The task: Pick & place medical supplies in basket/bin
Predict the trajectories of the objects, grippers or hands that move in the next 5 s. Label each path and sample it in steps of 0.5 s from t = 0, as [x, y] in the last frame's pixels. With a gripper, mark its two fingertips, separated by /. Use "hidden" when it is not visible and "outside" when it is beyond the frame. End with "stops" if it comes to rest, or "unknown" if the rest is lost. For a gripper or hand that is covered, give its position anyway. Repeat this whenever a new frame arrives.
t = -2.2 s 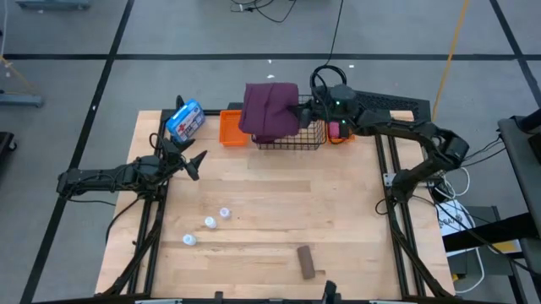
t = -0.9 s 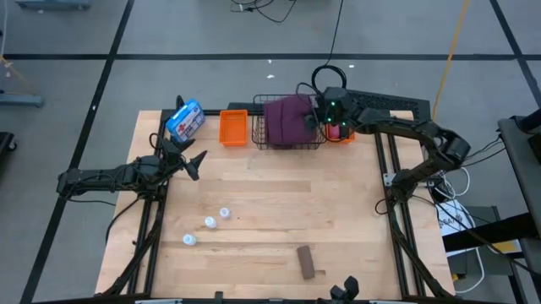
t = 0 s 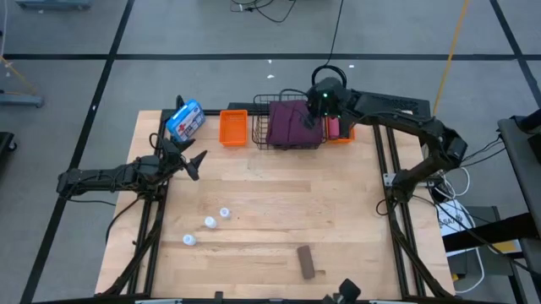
robot's left gripper: [197, 139]/[207, 151] [197, 139]/[207, 151] [197, 139]/[207, 151] [197, 139]/[207, 151] [197, 139]/[207, 151] [197, 139]/[207, 151] [197, 139]/[207, 151] [195, 135]/[205, 145] [196, 136]/[204, 144] stops
robot's right gripper: [307, 103]/[307, 102] [302, 122]/[303, 122] [302, 114]/[302, 114] [316, 141]/[316, 141] [324, 175]/[324, 175] [327, 189]/[327, 189] [327, 193]/[327, 193] [327, 192]/[327, 192] [333, 190]/[333, 190] [337, 189]/[337, 189] [337, 189]/[337, 189]

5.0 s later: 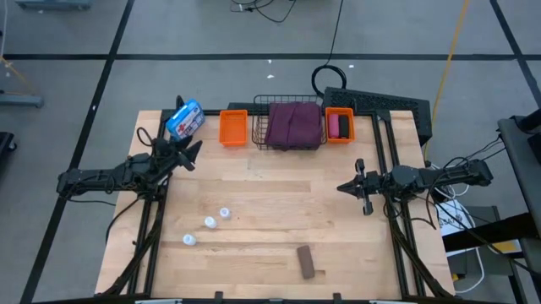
robot's left gripper: [194, 135]/[202, 141] [206, 151]/[204, 166] [230, 197]/[226, 212] [221, 245]/[231, 254] [179, 234]/[198, 238] [182, 238]/[201, 242] [177, 236]/[196, 240] [177, 237]/[195, 240] [181, 238]/[193, 240] [183, 239]/[191, 240] [186, 246]/[194, 248]

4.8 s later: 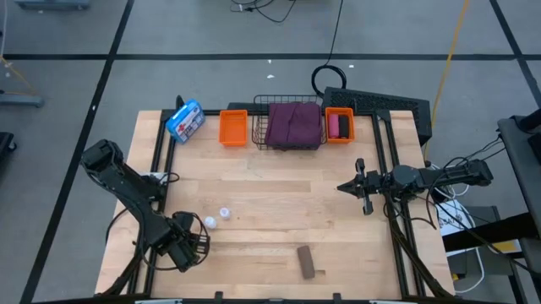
small white bottle: hidden hidden hidden hidden [260, 189] [250, 140] hidden hidden hidden [231, 117] [229, 119]
robot's left gripper: [184, 242]/[192, 244] [197, 243]/[205, 245] [219, 233]/[225, 237] [247, 215]/[251, 220] [257, 185]/[261, 190] [246, 133]/[249, 137] [231, 96]/[236, 101] [226, 100]/[231, 105] [227, 107]/[232, 112] [226, 109]/[230, 113] [226, 118]/[230, 122]

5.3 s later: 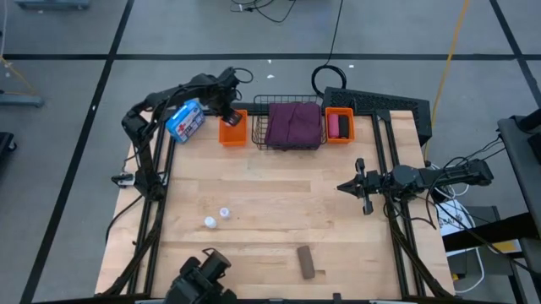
robot's left gripper: [223, 116]/[228, 120] [222, 117]/[228, 121] [223, 116]/[229, 120] [222, 112]/[229, 117] [219, 96]/[226, 103] [222, 147]/[226, 157] [219, 184]/[224, 193] [223, 190]/[226, 200] [225, 198]/[229, 212] [224, 199]/[228, 216] [224, 200]/[228, 218]

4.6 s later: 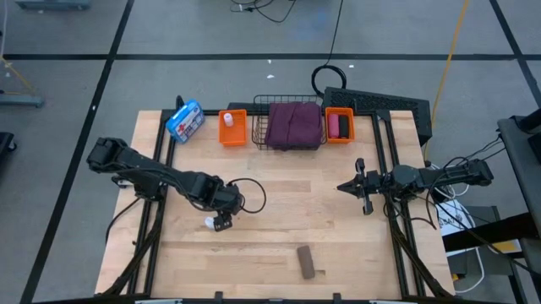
robot's left gripper: [224, 199]/[228, 216] [225, 199]/[228, 217] [227, 200]/[231, 217] [226, 200]/[229, 217] [228, 206]/[230, 218] [226, 209]/[228, 220] [225, 209]/[227, 220] [226, 209]/[227, 220] [228, 208]/[230, 217] [232, 199]/[235, 206] [241, 165]/[245, 173]

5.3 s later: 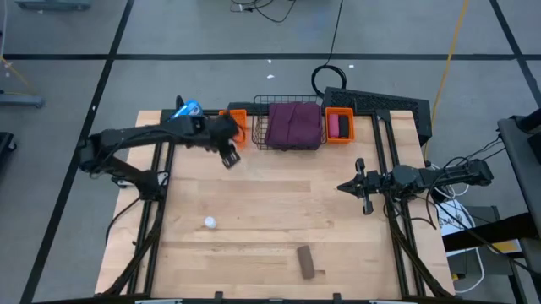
robot's left gripper: [231, 141]/[235, 148] [231, 114]/[236, 119] [233, 116]/[239, 120] [234, 119]/[240, 123] [238, 121]/[244, 124] [238, 122]/[244, 126] [238, 122]/[244, 126] [237, 121]/[245, 127] [234, 113]/[243, 119] [226, 121]/[235, 130] [226, 156]/[232, 166]

